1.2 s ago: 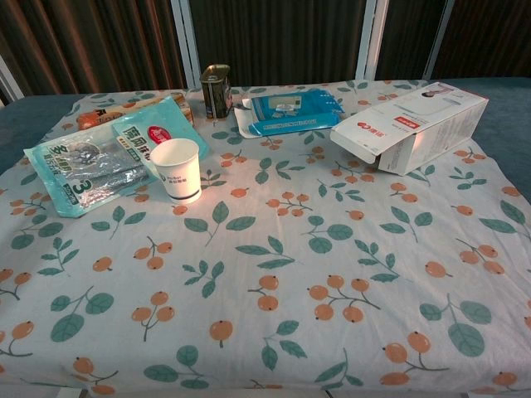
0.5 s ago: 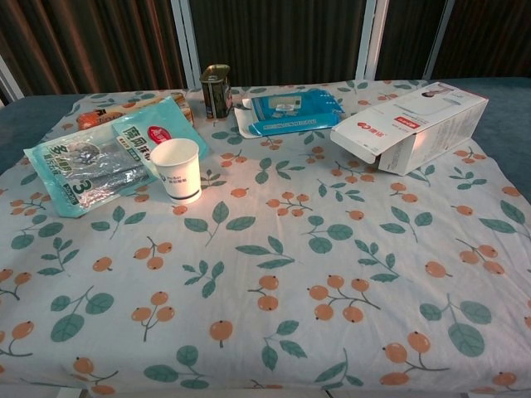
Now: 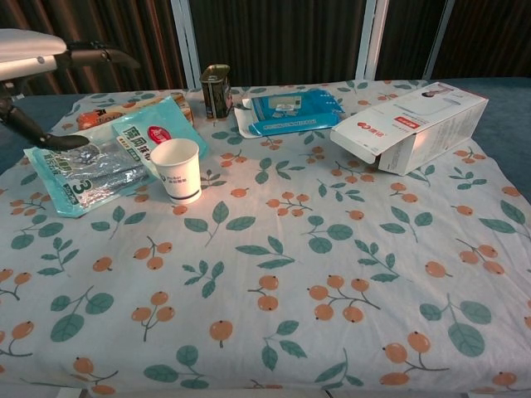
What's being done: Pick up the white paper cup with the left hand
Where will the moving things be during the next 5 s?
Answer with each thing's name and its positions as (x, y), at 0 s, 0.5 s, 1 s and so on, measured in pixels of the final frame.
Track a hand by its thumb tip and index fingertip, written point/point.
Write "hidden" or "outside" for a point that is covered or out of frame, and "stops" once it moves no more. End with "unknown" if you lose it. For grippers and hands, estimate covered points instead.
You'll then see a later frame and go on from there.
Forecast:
white paper cup: (178, 170) (178, 170) (178, 170) (178, 170) (178, 170) (181, 169) (189, 166) (199, 185) (180, 212) (175, 215) (175, 215)
five-fingered robot hand: (88, 141)/(139, 66) (155, 179)/(206, 124) (163, 184)/(214, 138) (160, 180)/(212, 140) (166, 178)/(211, 146) (172, 175)/(201, 158) (180, 170)/(206, 153) (184, 188)/(209, 166) (163, 217)/(188, 189) (152, 225)/(186, 171) (154, 221)/(205, 166)

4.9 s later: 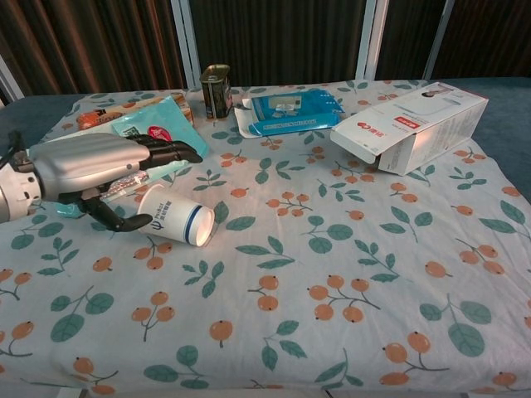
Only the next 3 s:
white paper cup: (175, 215) (175, 215) (175, 215) (173, 216) (194, 198) (204, 187) (193, 194)
five-fingered robot hand: (151, 218)/(201, 161) (167, 232)/(224, 187) (173, 244)/(230, 202) (172, 238)/(213, 215) (195, 215)/(231, 184) (208, 193)/(231, 155) (197, 197)/(214, 161)

